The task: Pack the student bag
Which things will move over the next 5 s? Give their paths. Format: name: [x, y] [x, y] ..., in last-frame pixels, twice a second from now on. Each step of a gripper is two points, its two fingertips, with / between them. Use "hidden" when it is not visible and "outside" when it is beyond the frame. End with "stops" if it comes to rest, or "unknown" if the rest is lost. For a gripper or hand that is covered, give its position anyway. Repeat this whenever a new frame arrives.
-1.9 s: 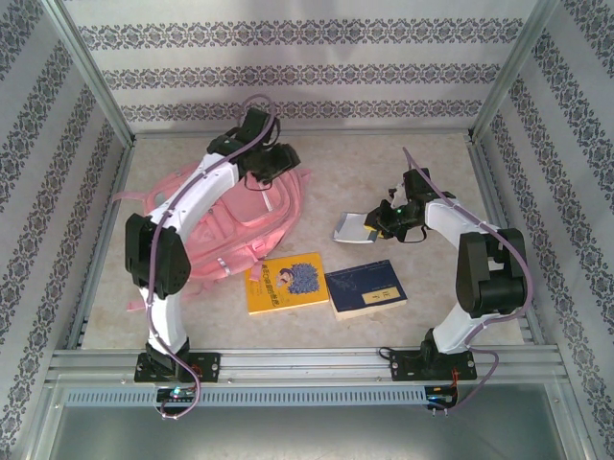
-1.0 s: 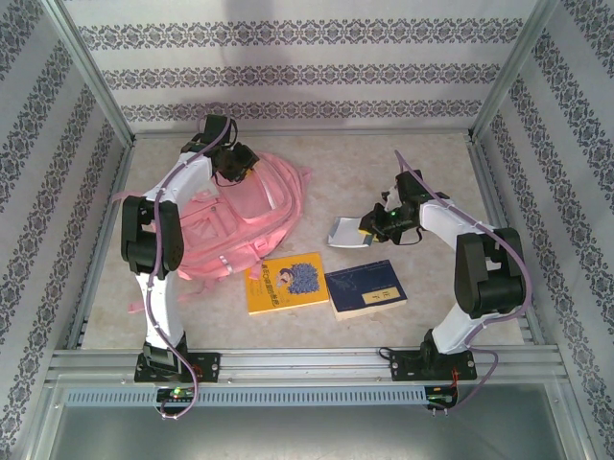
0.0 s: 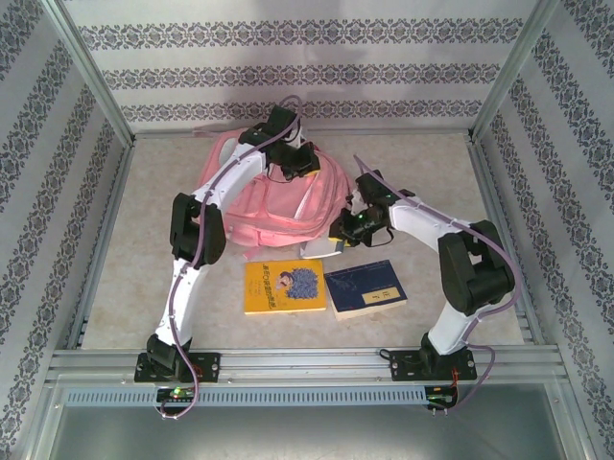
small white notebook: [322, 244] [325, 248] [337, 249] [340, 250] [342, 234] [344, 219] [346, 203] [306, 165] [298, 166] [289, 168] [285, 175]
robot's left gripper: [318, 170]/[318, 170] [306, 185]/[315, 183] [301, 185]/[311, 185] [309, 187]/[316, 187] [310, 196]/[316, 196] [306, 184]/[307, 185] [272, 148]/[272, 148] [260, 152]/[277, 149] [271, 156]/[295, 158] [262, 157]/[282, 162] [276, 163]/[276, 163]
robot's right gripper: [330, 239]/[334, 241] [333, 244]/[337, 246] [343, 245]/[347, 247] [346, 247]/[350, 249] [347, 247]/[351, 249] [361, 234]/[365, 236] [355, 204]/[359, 206] [312, 162]/[314, 164] [291, 163]/[293, 166] [289, 165]/[290, 169] [288, 170]/[290, 173]

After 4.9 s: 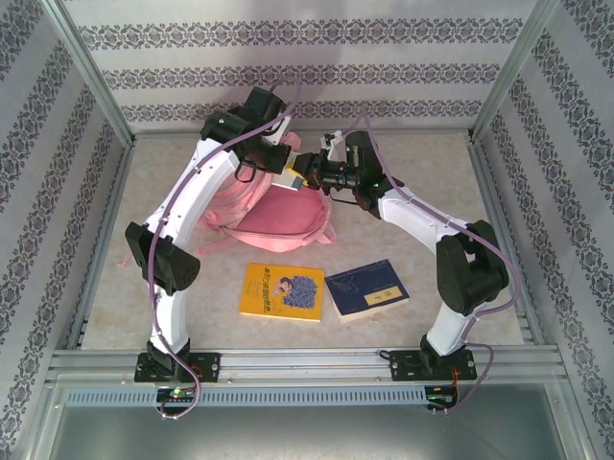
pink backpack: [266, 195] [261, 196] [261, 195] [259, 193] [259, 195] [256, 197] stops
small white notebook: [284, 169] [291, 202] [272, 186] hidden hidden hidden hidden hidden hidden hidden hidden
robot's left gripper: [276, 164]/[276, 164] [267, 152]/[268, 152] [263, 149]/[263, 149] [258, 143]/[258, 143] [263, 147]/[264, 147] [260, 193]/[279, 193] [221, 287]/[242, 281] [230, 300]/[247, 293] [237, 300]/[248, 295] [238, 299]/[252, 294] [236, 266]/[255, 267]
robot's right gripper: [287, 167]/[289, 171] [299, 201]/[302, 204] [278, 184]/[280, 187] [234, 179]/[249, 192] [270, 184]/[289, 190] [320, 252]/[338, 250] [315, 310]/[336, 307] [303, 302]/[324, 304] [302, 291]/[314, 293] [312, 288]/[312, 288] [327, 279]/[327, 279]

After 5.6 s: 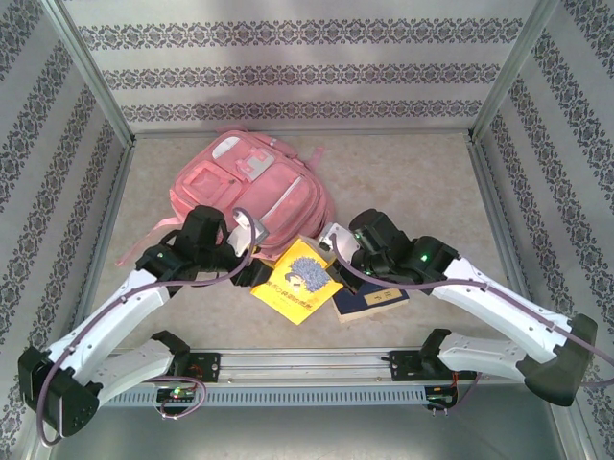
yellow book: [298, 281] [297, 285] [299, 274] [301, 224] [288, 155] [284, 146] [281, 135] [302, 144] [352, 170] [379, 229] [380, 234]
robot's left gripper: [261, 250]/[274, 268] [281, 258]/[287, 276] [291, 269]/[291, 272] [285, 207]/[287, 209] [265, 154]/[267, 152] [261, 143]/[262, 140] [258, 138]/[259, 135] [260, 140]/[260, 136] [273, 163]/[290, 155] [272, 189]/[288, 189] [286, 201]/[293, 201]
robot's right gripper: [328, 269]/[328, 269] [324, 274]/[324, 274] [325, 269]/[326, 266] [342, 226]/[365, 212] [324, 187]/[340, 199] [310, 160]/[309, 186] [320, 137]/[317, 151] [317, 136]/[316, 139] [377, 167]/[379, 171] [396, 218]/[400, 220] [397, 223]/[401, 225]

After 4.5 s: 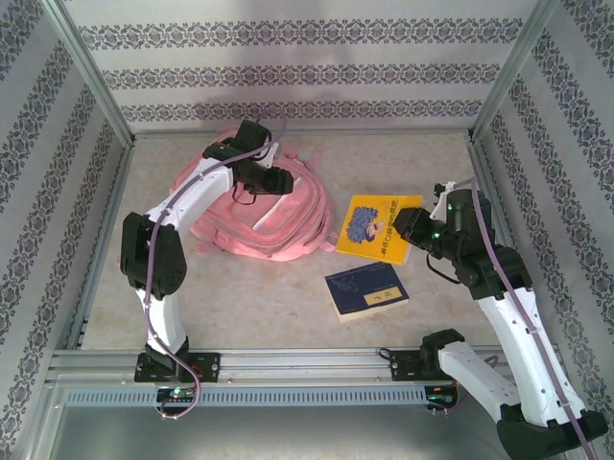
pink backpack: [253, 196] [253, 196] [254, 196] [254, 197] [257, 199] [266, 200] [265, 201] [259, 205] [252, 212] [253, 208] [255, 206]
yellow book: [379, 229] [380, 234] [371, 234] [345, 210] [309, 182] [299, 177] [300, 181] [296, 193] [275, 199] [256, 196] [241, 194]
robot's left gripper: [272, 189]/[289, 189] [285, 201]/[293, 201] [287, 194]/[288, 194] [275, 167]/[275, 167] [273, 170]/[283, 168] [283, 189]/[300, 194] [285, 180]/[285, 181] [253, 164]/[254, 164] [251, 165]/[251, 165] [261, 165]/[261, 165] [255, 157]/[255, 157]
robot's right gripper: [396, 217]/[400, 220] [397, 223]/[401, 225] [389, 223]/[393, 226] [365, 200]/[368, 203] [328, 173]/[331, 176] [318, 167]/[320, 170] [315, 165]/[317, 169] [324, 186]/[326, 189] [292, 192]/[294, 195] [267, 186]/[269, 190] [254, 179]/[271, 192]

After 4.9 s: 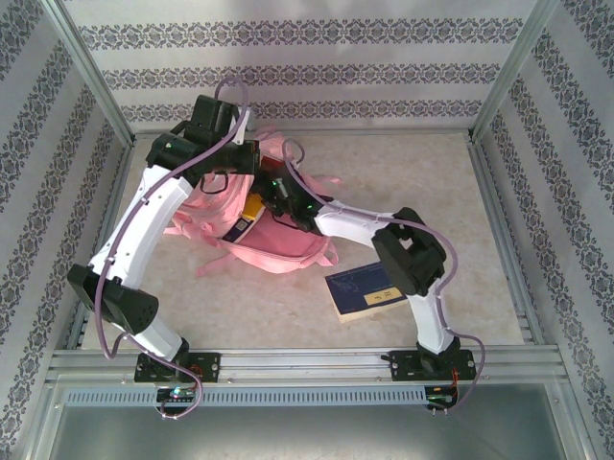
dark blue book: [366, 289] [366, 289] [366, 289] [366, 289] [363, 287] [358, 283] [356, 273] [356, 260] [355, 247] [346, 237] [303, 231]
robot's left gripper: [254, 158]/[255, 158] [267, 171]/[267, 171] [287, 228]/[296, 229] [334, 221]/[351, 227] [340, 255]/[358, 258] [336, 268]/[354, 271] [336, 269]/[353, 271] [315, 240]/[334, 238] [309, 228]/[327, 228] [315, 231]/[327, 227] [257, 216]/[272, 209]
robot's right gripper: [250, 179]/[264, 194] [297, 179]/[315, 183] [389, 260]/[410, 276] [389, 293]/[403, 313] [388, 280]/[397, 297] [381, 260]/[390, 276] [378, 274]/[378, 274] [378, 253]/[379, 253] [364, 231]/[365, 231] [347, 217]/[347, 217] [305, 208]/[306, 209]

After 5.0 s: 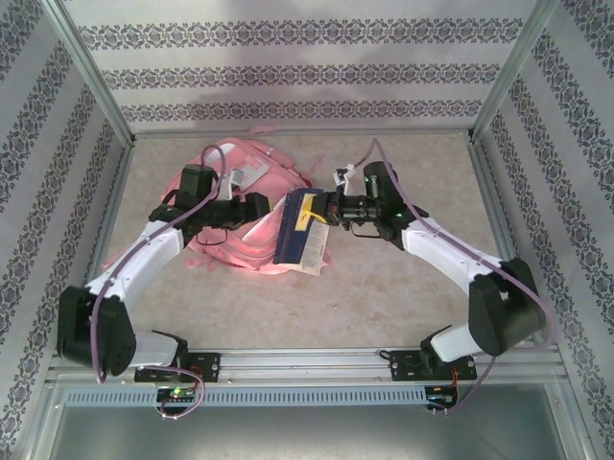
dark blue book: [303, 231] [297, 236] [296, 240] [297, 232] [295, 195] [288, 138] [288, 127] [297, 134] [307, 141] [348, 165] [357, 212]
robot's left gripper: [258, 216]/[273, 209] [250, 238]/[266, 230] [274, 239]/[287, 232] [287, 234]/[289, 233] [283, 196]/[285, 195] [274, 144]/[274, 142] [277, 135]/[277, 133] [276, 143]/[276, 140] [278, 147]/[278, 145] [270, 168]/[284, 158] [269, 201]/[284, 200]
robot's right gripper: [306, 208]/[306, 209] [316, 224]/[317, 225] [314, 229]/[314, 229] [314, 228]/[321, 233] [338, 195]/[355, 202] [326, 174]/[336, 202] [308, 134]/[308, 162] [314, 128]/[314, 141] [312, 135]/[312, 139] [365, 159]/[366, 161] [377, 220]/[379, 222]

